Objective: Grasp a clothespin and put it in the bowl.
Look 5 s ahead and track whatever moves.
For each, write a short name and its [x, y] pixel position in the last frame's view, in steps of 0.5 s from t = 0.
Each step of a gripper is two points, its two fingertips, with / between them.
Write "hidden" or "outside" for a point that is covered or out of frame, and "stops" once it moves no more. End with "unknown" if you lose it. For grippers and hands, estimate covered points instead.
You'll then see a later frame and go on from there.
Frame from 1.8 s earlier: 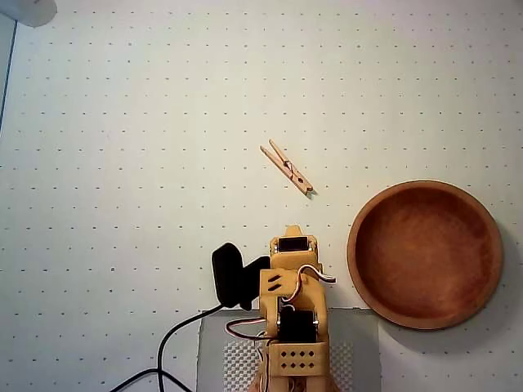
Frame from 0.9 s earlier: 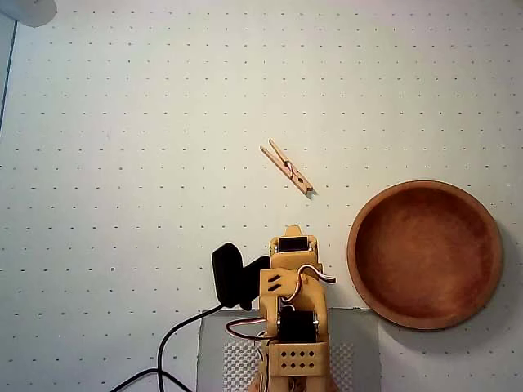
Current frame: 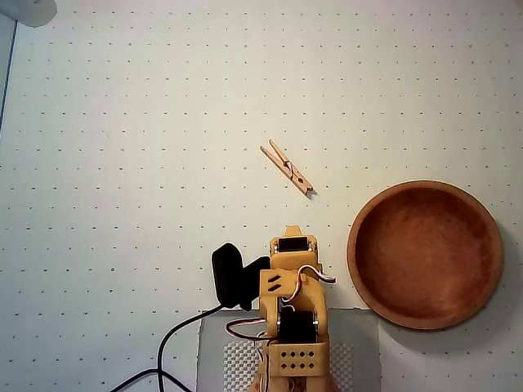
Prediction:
gripper: [292, 225]/[292, 224] [291, 213]/[290, 212] [294, 172]/[293, 172] [279, 206]/[278, 205] [279, 225]/[278, 225] [265, 198]/[264, 198] [297, 146]/[296, 146] [320, 143]/[319, 143] [296, 147]/[295, 148] [292, 147]/[289, 149] [292, 147]/[268, 160]

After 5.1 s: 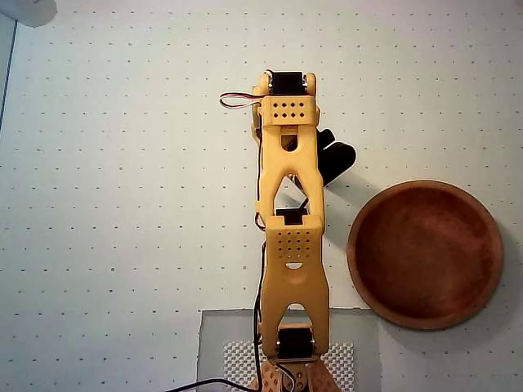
wooden clothespin: [288, 168] [288, 168] [288, 168] [288, 168] [288, 168] [289, 168] [289, 167] hidden hidden hidden [303, 125]
gripper: [291, 147]/[268, 161] [301, 161]/[278, 174] [309, 161]/[285, 174] [309, 169]/[286, 181] [309, 171]/[286, 183] [310, 159]/[286, 170] [310, 160]/[286, 171] [307, 162]/[299, 166] [307, 162]/[299, 166] [305, 143]/[296, 147] [306, 140]/[295, 142]

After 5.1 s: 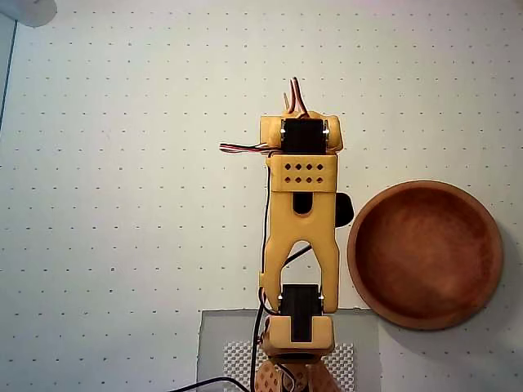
wooden clothespin: [303, 125] hidden hidden hidden hidden hidden hidden [431, 247] stops
gripper: [307, 141]/[295, 142] [334, 175]/[324, 171] [385, 207]/[376, 200] [420, 234]/[412, 225] [413, 245]/[406, 237] [432, 235]/[425, 227] [450, 235]/[441, 224] [449, 233]/[429, 208] [418, 167]/[418, 167] [342, 56]/[342, 56] [284, 68]/[284, 68]

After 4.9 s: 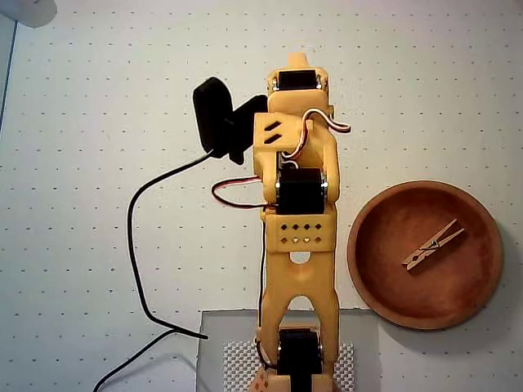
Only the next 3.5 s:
gripper: [296, 52]/[296, 52] [284, 132]/[284, 132] [295, 181]/[295, 181] [297, 205]/[297, 205] [298, 225]/[298, 225] stops

